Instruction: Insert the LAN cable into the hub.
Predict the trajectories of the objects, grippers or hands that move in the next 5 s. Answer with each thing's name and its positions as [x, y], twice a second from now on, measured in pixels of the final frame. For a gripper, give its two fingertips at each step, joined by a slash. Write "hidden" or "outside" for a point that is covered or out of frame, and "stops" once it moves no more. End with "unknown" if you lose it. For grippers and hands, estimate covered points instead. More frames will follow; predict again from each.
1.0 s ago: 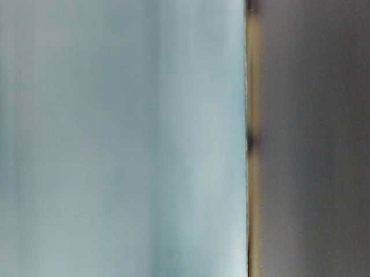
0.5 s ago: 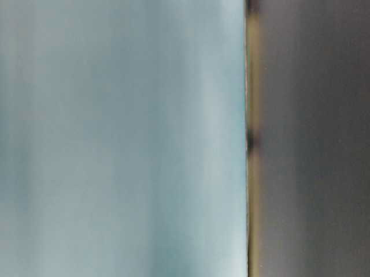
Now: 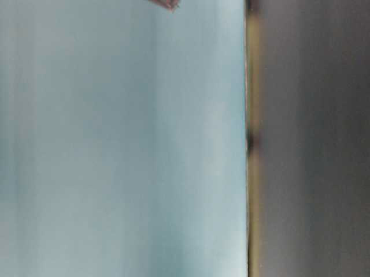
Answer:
blue LAN cable: hidden hidden hidden hidden hidden hidden hidden hidden [351, 69] [341, 79] [330, 89]
gray USB hub: hidden hidden hidden hidden hidden hidden hidden [310, 246] [306, 240] [300, 233] [301, 230]
left gripper: outside [315, 255]/[340, 275] [353, 252]/[362, 259] [369, 233]/[369, 246] [369, 230]/[369, 244] [348, 240]/[354, 253] [326, 251]/[337, 262] [307, 258]/[323, 269] [303, 251]/[319, 264] [298, 242]/[314, 254] [299, 238]/[316, 250]
right gripper: [173, 10]/[179, 2] [188, 40]/[196, 25] [193, 52]/[202, 35] [194, 51]/[201, 35] [198, 50]/[205, 34] [258, 67]/[262, 54] [320, 84]/[322, 75] [367, 98]/[369, 92] [354, 98]/[364, 92] [335, 115]/[347, 110] [319, 133]/[332, 130]

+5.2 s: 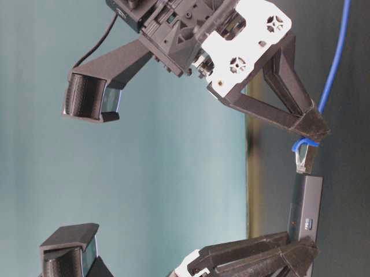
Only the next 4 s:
blue LAN cable: [327, 91] [334, 89] [342, 89] [349, 98] [354, 113] [354, 112] [349, 99] [345, 86] [349, 89]
gray USB hub: [304, 230] [302, 229] [308, 224] [315, 222] [323, 221] [322, 219] [318, 217] [317, 217] [320, 220]
left gripper: [302, 238]/[319, 250] [301, 236]/[317, 248] [307, 229]/[322, 240] [314, 225]/[329, 235] [321, 221]/[337, 232] [321, 218]/[337, 229] [318, 215]/[334, 224] [317, 215]/[334, 224] [320, 219]/[337, 229]
right gripper: [316, 137]/[328, 134] [324, 136]/[337, 133] [330, 138]/[343, 135] [338, 140]/[351, 136] [347, 142]/[361, 138] [347, 142]/[361, 138] [342, 136]/[359, 133] [332, 110]/[358, 107] [325, 84]/[358, 79]

